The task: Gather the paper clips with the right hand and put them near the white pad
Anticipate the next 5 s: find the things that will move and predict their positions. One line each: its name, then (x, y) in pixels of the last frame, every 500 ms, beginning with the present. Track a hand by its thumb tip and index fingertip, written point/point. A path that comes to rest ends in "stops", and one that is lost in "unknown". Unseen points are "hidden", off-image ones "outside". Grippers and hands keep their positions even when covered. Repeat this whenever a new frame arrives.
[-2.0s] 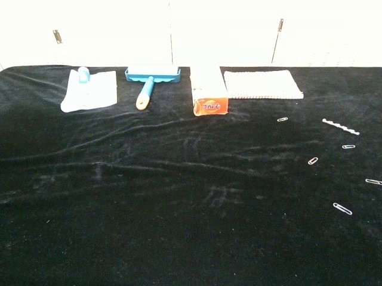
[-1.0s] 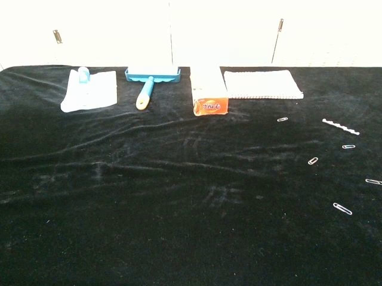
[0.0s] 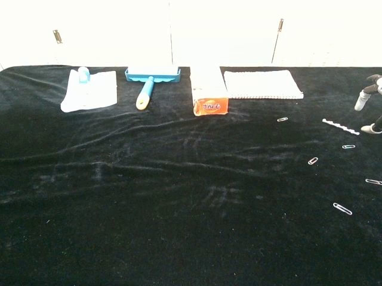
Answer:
silver magnetic stick: (341, 127) (340, 126) (340, 125) (341, 124) (341, 124) (340, 124) (340, 123) (339, 120) (337, 111) (336, 100) (325, 93)
right robot hand: (362, 129)/(357, 109) (350, 136)/(346, 117) (350, 130)/(347, 113) (349, 127)/(345, 110) (347, 129)/(345, 116) (346, 130)/(346, 121) (345, 128)/(346, 122) (344, 126)/(347, 120) (342, 117)/(345, 111) (342, 106)/(345, 100) (335, 95)/(335, 90)

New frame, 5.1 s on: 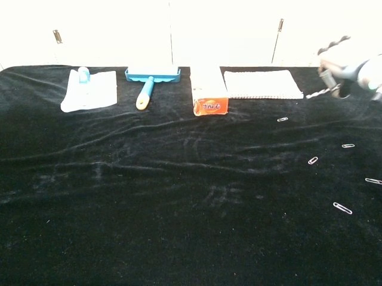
silver magnetic stick: (323, 92) (299, 110) (298, 110) (323, 113) (354, 129) (340, 145) (330, 148) (340, 152) (355, 172) (357, 189) (353, 192)
small paper clip: (282, 119) (282, 119) (286, 115) (307, 119) (332, 137) (320, 154) (311, 158) (322, 163) (337, 184) (342, 200) (339, 203)
small paper clip: (313, 160) (313, 160) (313, 160) (313, 160) (313, 160) (312, 160) (310, 156) (318, 161) (333, 182) (337, 198) (333, 201)
right robot hand: (333, 93)/(333, 88) (309, 110)/(309, 105) (308, 110)/(308, 105) (332, 114)/(332, 109) (362, 130)/(361, 125) (348, 145)/(347, 139) (339, 148)/(338, 142) (350, 151)/(348, 145) (366, 168)/(364, 163) (369, 182)/(366, 178) (366, 185)/(362, 181)

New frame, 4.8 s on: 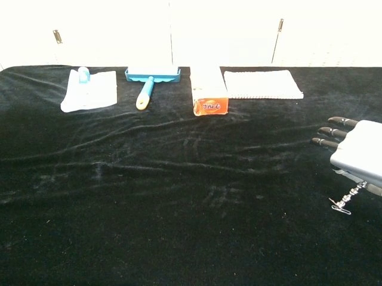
small paper clip: (339, 204) (339, 201) (365, 181) (380, 170) hidden hidden hidden (381, 181) (381, 179) (381, 168) (371, 138)
small paper clip: (334, 202) (333, 198) (359, 179) (376, 165) (378, 163) hidden (378, 176) (376, 180) (378, 177) (377, 165) (368, 136)
large paper clip: (341, 210) (341, 206) (366, 185) (381, 171) (381, 169) hidden (381, 181) (381, 184) (381, 181) (380, 170) (371, 142)
large paper clip: hidden hidden hidden (375, 181) (375, 181) (375, 181) (375, 181) (374, 181) (375, 179) (373, 169) (363, 138)
right robot hand: (365, 187)/(362, 182) (366, 182)/(362, 178) (376, 164)/(375, 159) (381, 151)/(381, 147) (381, 152)/(381, 147) (381, 157)/(381, 152) (381, 162)/(381, 158) (381, 165)/(381, 161) (381, 163)/(381, 158) (381, 151)/(381, 147) (379, 124)/(378, 119)

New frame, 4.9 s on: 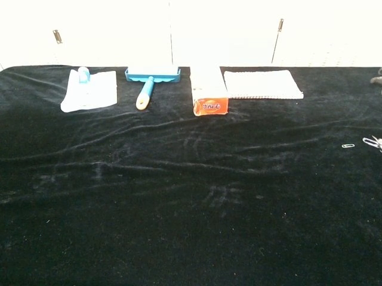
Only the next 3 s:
silver magnetic stick: hidden (355, 111) (314, 112) (287, 119) stops
small paper clip: (380, 142) (336, 120) (298, 119) (276, 125) stops
small paper clip: (376, 140) (334, 119) (297, 118) (275, 120) stops
large paper clip: (380, 146) (337, 124) (298, 123) (278, 127) stops
large paper clip: (372, 143) (330, 120) (293, 119) (275, 125) stops
right robot hand: (381, 128)/(381, 123) (366, 109)/(364, 103) (324, 113)/(324, 107) (318, 111)/(293, 77) outside outside outside

